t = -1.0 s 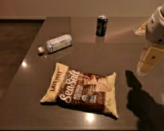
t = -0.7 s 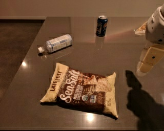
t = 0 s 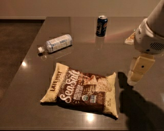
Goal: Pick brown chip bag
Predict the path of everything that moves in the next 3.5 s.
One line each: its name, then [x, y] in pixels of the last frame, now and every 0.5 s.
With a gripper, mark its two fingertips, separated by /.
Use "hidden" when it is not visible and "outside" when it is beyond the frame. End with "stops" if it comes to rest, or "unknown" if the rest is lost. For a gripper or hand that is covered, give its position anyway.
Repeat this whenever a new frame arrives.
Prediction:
brown chip bag: [82, 90] [82, 90] [82, 90] [82, 90] [81, 90] [84, 86] [90, 71] [93, 56]
robot gripper: [125, 42]/[131, 83] [112, 56]/[121, 97] [101, 66]/[112, 107] [96, 72]/[105, 108] [95, 78]/[100, 102] [99, 76]/[101, 87] [106, 62]/[106, 69] [113, 46]/[113, 54]

